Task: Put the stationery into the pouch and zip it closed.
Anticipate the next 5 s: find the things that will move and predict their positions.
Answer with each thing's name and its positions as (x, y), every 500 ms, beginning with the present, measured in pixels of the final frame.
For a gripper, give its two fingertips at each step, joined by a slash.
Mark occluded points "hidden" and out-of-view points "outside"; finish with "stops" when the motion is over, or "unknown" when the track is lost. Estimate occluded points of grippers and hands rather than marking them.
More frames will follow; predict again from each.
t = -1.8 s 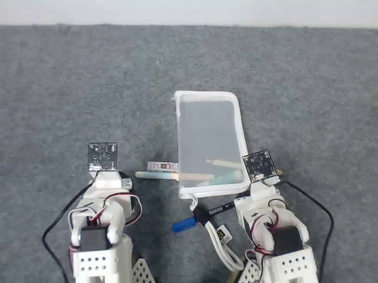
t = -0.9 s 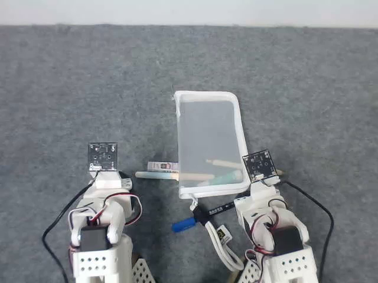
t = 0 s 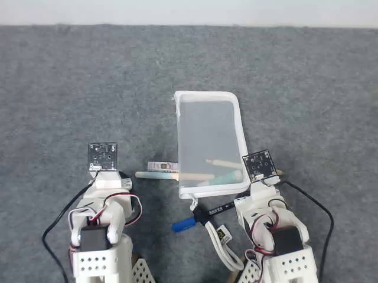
left gripper: (110, 172)/(119, 171) (110, 172)/(119, 171) (110, 172)/(119, 171) (110, 172)/(119, 171) (110, 172)/(119, 171) (110, 172)/(119, 171) (109, 164)/(117, 162) (107, 157)/(114, 155) (106, 156)/(117, 153) (106, 155)/(123, 153) (106, 155)/(130, 152)
right gripper: (240, 190)/(247, 187) (240, 190)/(247, 187) (240, 190)/(247, 187) (240, 190)/(247, 187) (240, 190)/(247, 187) (240, 190)/(247, 187) (241, 192)/(248, 188) (243, 182)/(250, 178) (234, 183)/(244, 177) (218, 197)/(232, 186) (201, 210)/(221, 196)

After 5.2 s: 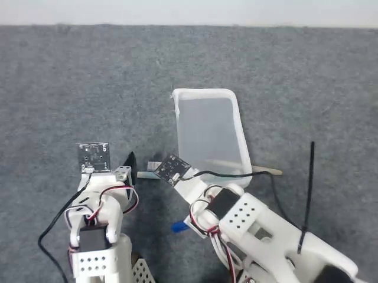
white mesh zipper pouch: (211, 141) (211, 140) (211, 138) (212, 136) (211, 131) (208, 128) stops
left gripper: (106, 155)/(132, 152) (107, 156)/(133, 153) (107, 156)/(133, 154) (106, 157)/(132, 156) (111, 140)/(137, 140) (116, 139)/(152, 140) (125, 143)/(162, 151) (134, 146)/(169, 161) stops
right gripper: (195, 216)/(216, 199) (195, 210)/(211, 198) (195, 204)/(205, 196) (192, 195)/(198, 190) (182, 179)/(189, 174) (175, 171)/(181, 165) (173, 169)/(180, 164) stops

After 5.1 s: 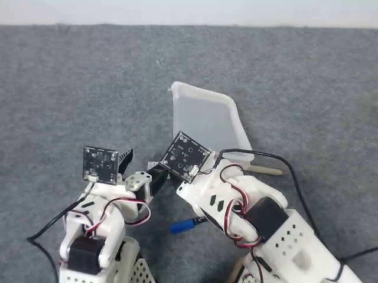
white mesh zipper pouch: (208, 129) (207, 127) (207, 125) (203, 125) (193, 125) (185, 123) (178, 121) (176, 120) (177, 120) (181, 124) (179, 124)
left gripper: (132, 149)/(168, 161) (132, 149)/(168, 160) (136, 147)/(173, 157) (140, 144)/(170, 152) (141, 144)/(150, 148) (132, 141)/(139, 143) (125, 140)/(132, 142) (121, 140)/(131, 141) (120, 140)/(134, 141) (121, 140)/(156, 146) (121, 140)/(161, 146)
right gripper: (172, 167)/(178, 162) (171, 165)/(178, 160) (174, 166)/(180, 161) (179, 171)/(185, 166) (181, 171)/(187, 166) (192, 160)/(198, 155) (205, 147)/(211, 143) (213, 140)/(220, 136) (218, 136)/(226, 132) (211, 142)/(218, 138) (208, 147)/(215, 143)

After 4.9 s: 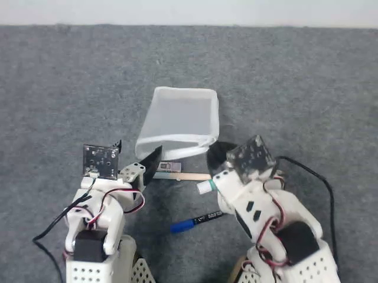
white mesh zipper pouch: (180, 123) (177, 129) (172, 130) (156, 129) (141, 126) (133, 126) (131, 126) (125, 126) (125, 126) (125, 126) (130, 126)
beige pen: (245, 167) (245, 167) (245, 167) (245, 167) (245, 167) (245, 167) (245, 167) hidden (238, 170) (237, 171) (240, 169)
left gripper: (121, 140)/(162, 146) (122, 140)/(157, 147) (121, 140)/(127, 142) (109, 140)/(115, 142) (95, 142)/(101, 143) (90, 142)/(96, 143) (87, 143)/(93, 144) (81, 144)/(87, 144) (81, 144)/(87, 144) (81, 144)/(87, 144) (93, 139)/(100, 140)
right gripper: (210, 145)/(217, 141) (203, 153)/(210, 149) (203, 153)/(210, 149) (207, 156)/(236, 134) (209, 157)/(238, 136) (208, 165)/(237, 146) (209, 171)/(237, 153) (211, 167)/(236, 151) (220, 163)/(232, 153) (222, 160)/(228, 154) (225, 154)/(231, 150)

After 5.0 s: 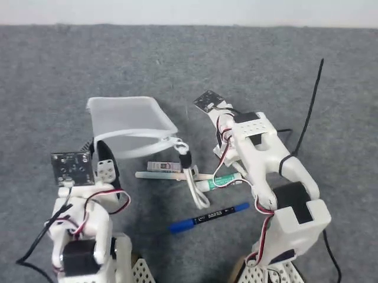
white mesh zipper pouch: (130, 126) (135, 123) (146, 123) (145, 115) (129, 109) (126, 107) stops
beige pen: (240, 169) (242, 169) (245, 166) (245, 165) (247, 160) (247, 150) (248, 137) (232, 135) (200, 132) (176, 111) (155, 86)
left gripper: (93, 139)/(100, 140) (93, 130)/(100, 133) (102, 115)/(108, 113) (100, 107)/(107, 105) (83, 109)/(90, 107) (80, 109)/(87, 107) (79, 107)/(86, 105) stops
right gripper: (225, 154)/(231, 150) (227, 152)/(233, 147) (230, 146)/(237, 143) (231, 145)/(237, 141) (234, 136)/(240, 133) (237, 124)/(244, 122) (243, 112)/(253, 111) (222, 115)/(232, 113) (186, 117)/(197, 112) (161, 95)/(171, 89) (139, 68)/(149, 62)

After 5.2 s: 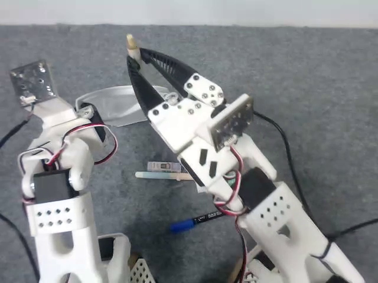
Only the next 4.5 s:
white mesh zipper pouch: (126, 106) (126, 106) (126, 106) (127, 107) (128, 109) (125, 108) (119, 109) stops
beige pen: (146, 75) (133, 69) (119, 73) (131, 100) (135, 119) (120, 121) (118, 122) stops
left gripper: (79, 106)/(86, 104) (79, 106)/(86, 104) (79, 106)/(86, 104) (80, 106)/(87, 104) (81, 108)/(88, 105) (78, 109)/(85, 107) (72, 112)/(80, 109) stops
right gripper: (130, 57)/(141, 51) (116, 51)/(127, 45) (100, 57)/(110, 50) (115, 85)/(123, 79) (126, 107)/(135, 98) (145, 115)/(161, 98) (176, 122)/(193, 109) (194, 135)/(213, 126) (203, 153)/(224, 146) (212, 170)/(235, 167)

